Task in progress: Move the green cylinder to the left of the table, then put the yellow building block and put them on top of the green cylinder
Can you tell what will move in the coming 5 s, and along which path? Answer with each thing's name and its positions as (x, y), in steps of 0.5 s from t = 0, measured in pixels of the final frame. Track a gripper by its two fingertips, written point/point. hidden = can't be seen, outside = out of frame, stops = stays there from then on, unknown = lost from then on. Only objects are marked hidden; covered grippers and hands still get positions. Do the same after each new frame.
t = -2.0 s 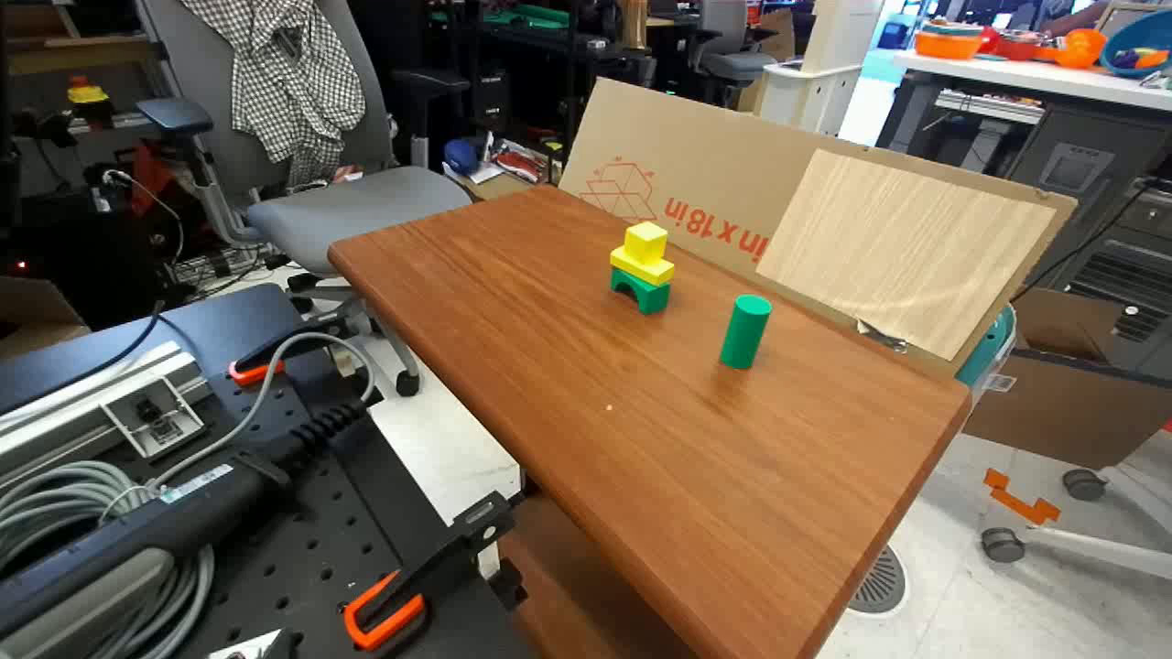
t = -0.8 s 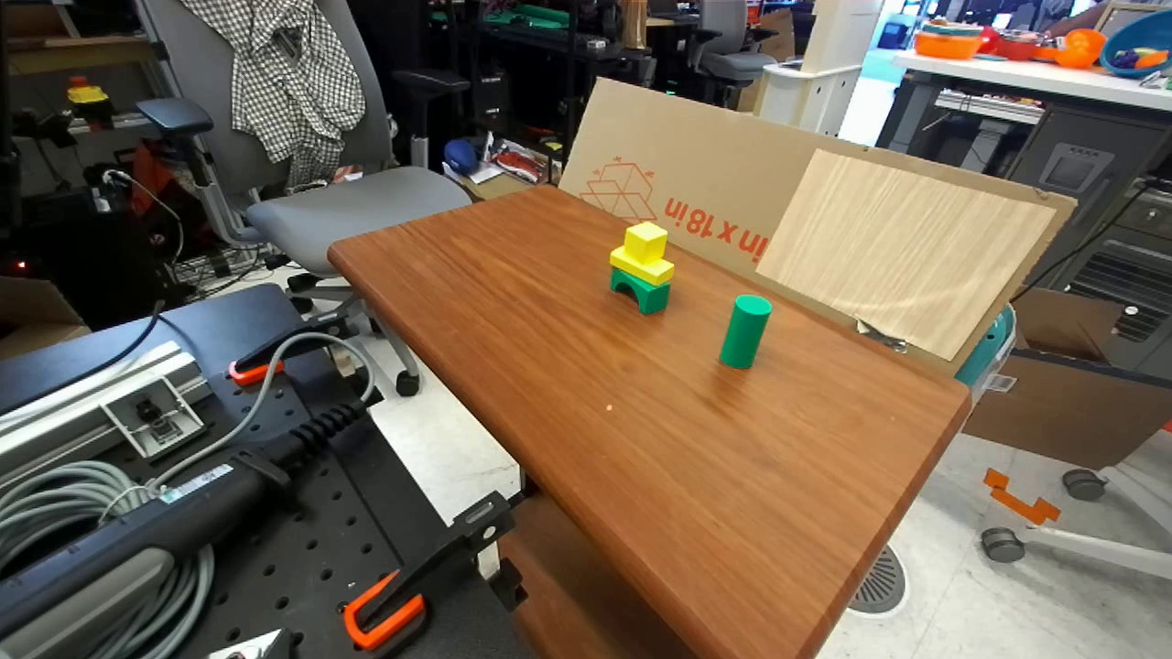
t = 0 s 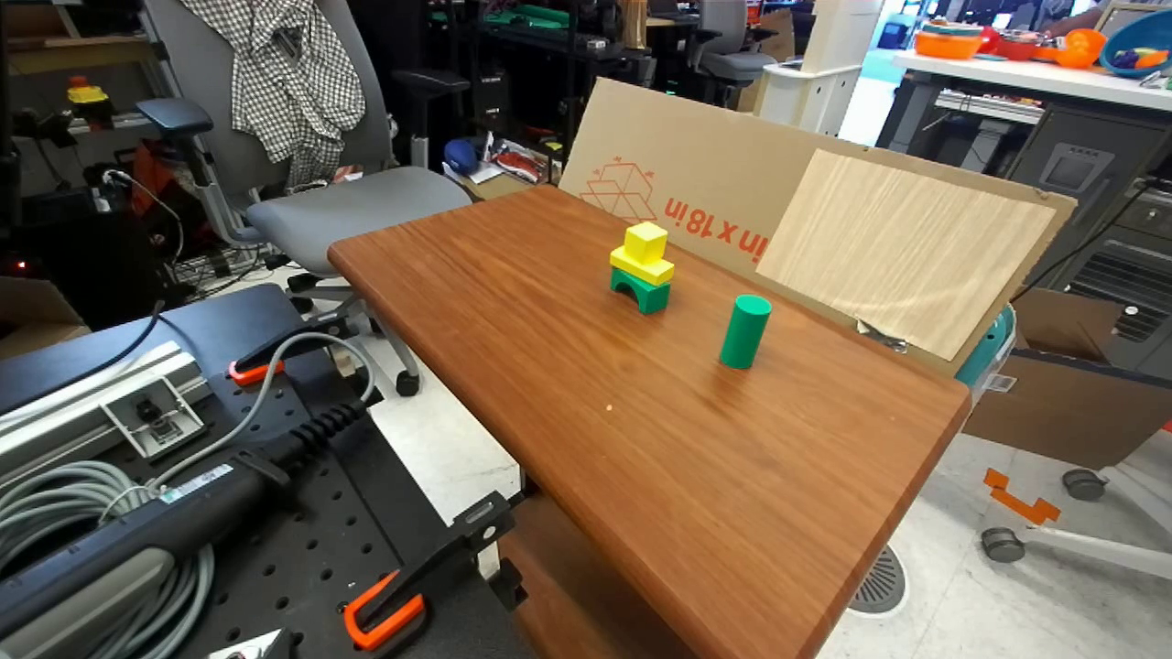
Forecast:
gripper: (124, 4)/outside (260, 18)/outside (464, 100)/(450, 57) (630, 168)/(608, 119) (745, 233)/(717, 180) (776, 293)/(746, 237) (780, 298)/(749, 243) (769, 313)/(738, 259) (752, 343)/(725, 290) (759, 346)/(731, 297) (749, 329)/(737, 310)

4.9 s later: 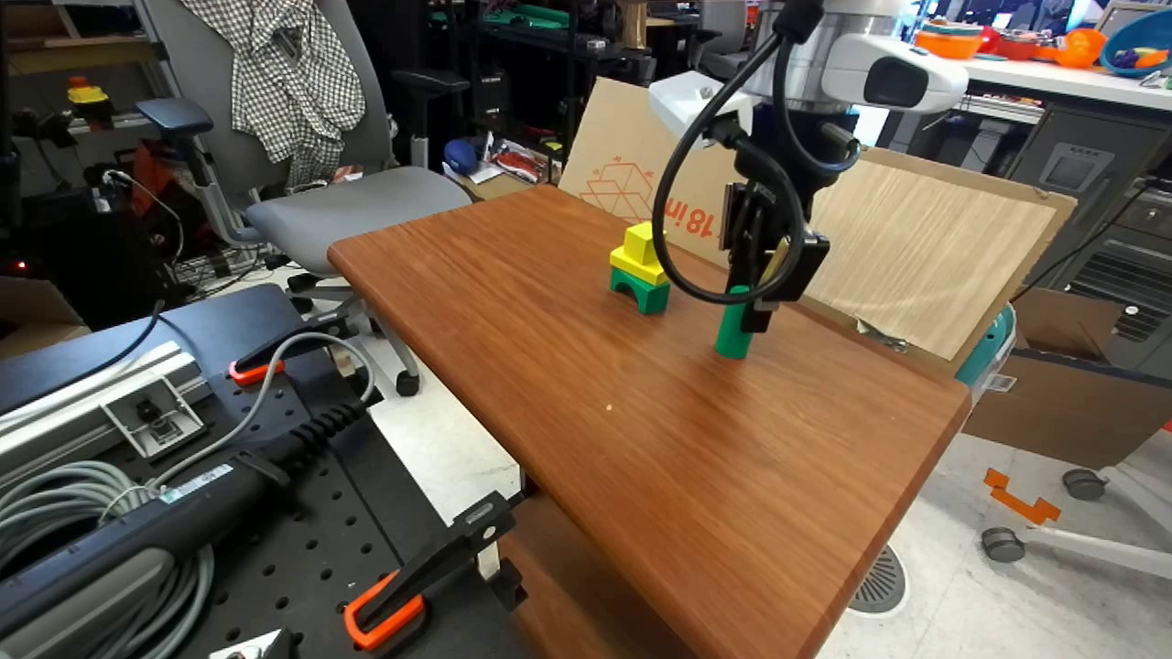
green cylinder: (738, 322) (724, 310) (628, 264) (584, 261) (541, 259) (500, 256) stops
gripper: (752, 333)/(735, 306) (740, 319)/(729, 301) (642, 269)/(631, 255) (526, 256)/(516, 244) (510, 258)/(500, 246) (527, 251)/(494, 225) (594, 194)/(550, 166) (673, 191)/(624, 162) (682, 227)/(635, 197) (684, 245)/(636, 215) (663, 263)/(636, 244)

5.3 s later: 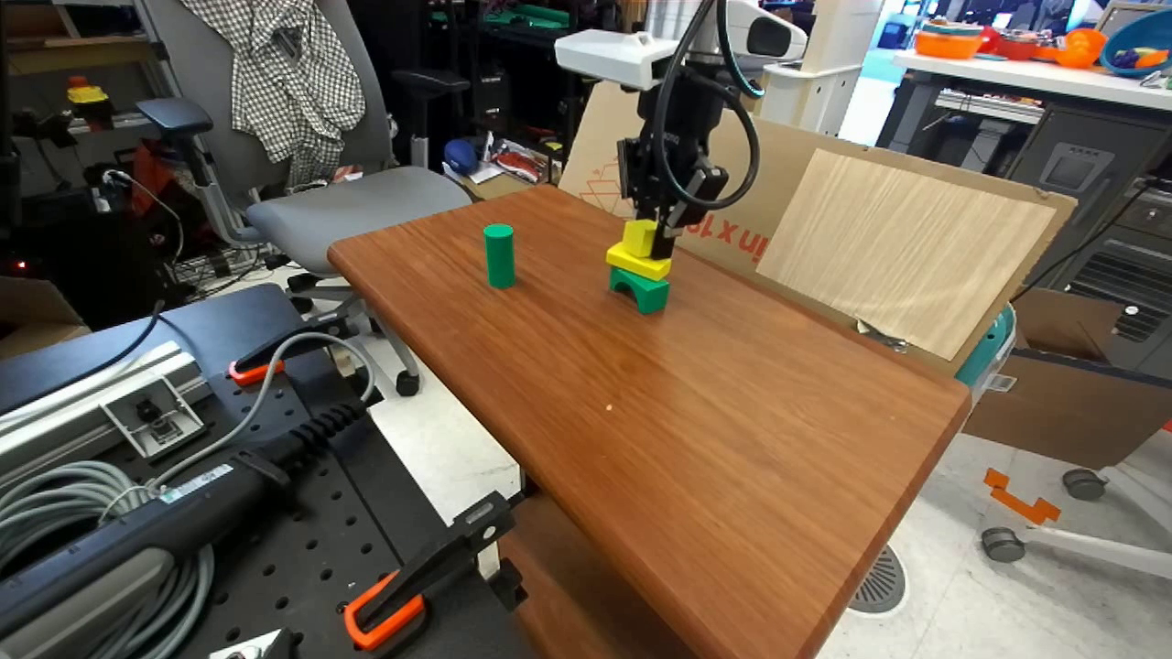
yellow cube block: (641, 238) (641, 231) (612, 183) (545, 188) (500, 198) (483, 211) (483, 212) stops
gripper: (661, 258)/(644, 246) (664, 252)/(647, 241) (634, 202)/(616, 192) (559, 209)/(542, 201) (523, 214)/(506, 206) (505, 231)/(488, 223) (512, 223)/(494, 216) (513, 235)/(496, 227) (517, 230)/(499, 223) stops

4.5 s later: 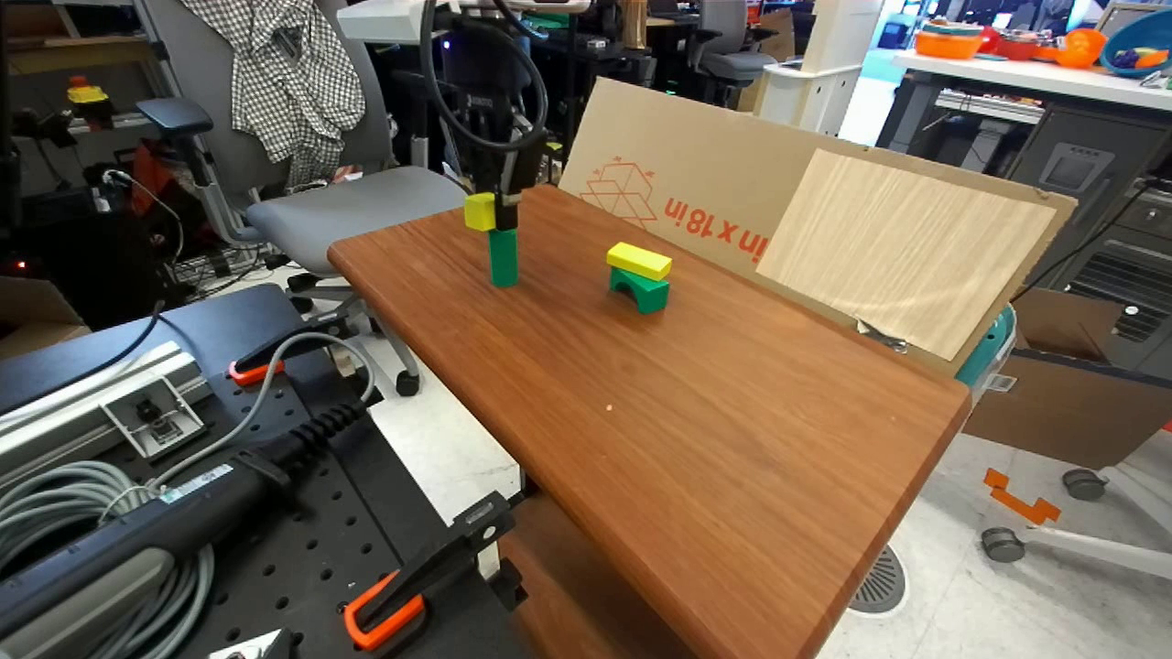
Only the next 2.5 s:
gripper: (508, 226)/(491, 219) (514, 223)/(496, 215) (523, 226)/(505, 219) (537, 231)/(499, 214) (545, 197)/(497, 179) (526, 165)/(472, 139)

